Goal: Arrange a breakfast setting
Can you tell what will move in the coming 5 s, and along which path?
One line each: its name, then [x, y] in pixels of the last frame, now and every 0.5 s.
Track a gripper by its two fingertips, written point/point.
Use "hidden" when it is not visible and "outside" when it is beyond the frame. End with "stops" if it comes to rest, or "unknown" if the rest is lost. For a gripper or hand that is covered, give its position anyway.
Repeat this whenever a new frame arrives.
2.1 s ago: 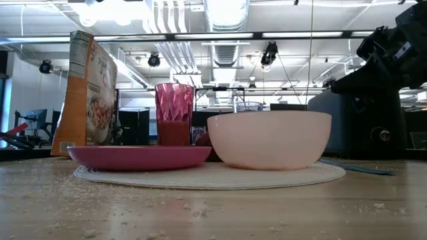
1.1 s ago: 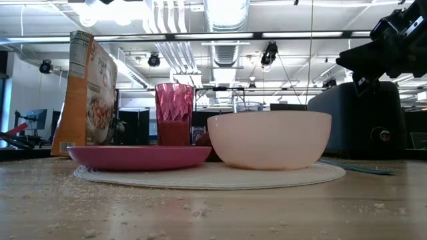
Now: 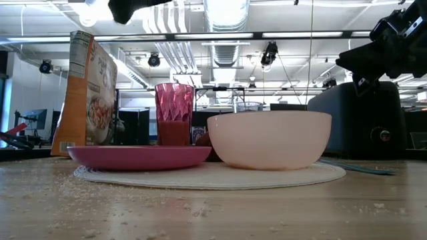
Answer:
robot's left gripper: outside [127, 22]/outside [112, 27]/[101, 5] [108, 44]/[98, 25] [106, 43]/[95, 24] [107, 48]/[97, 29] [109, 52]/[99, 34] [110, 55]/[101, 38] [111, 57]/[102, 41] [112, 62]/[103, 46] [113, 66]/[104, 51]

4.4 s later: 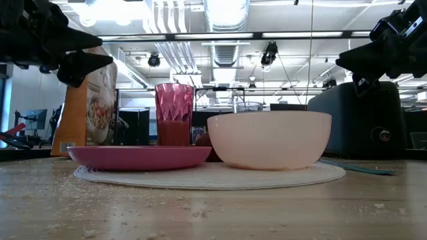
robot's left gripper: [112, 61]/[103, 45] [113, 65]/[104, 50] [113, 69]/[104, 55] [113, 71]/[105, 58] stops

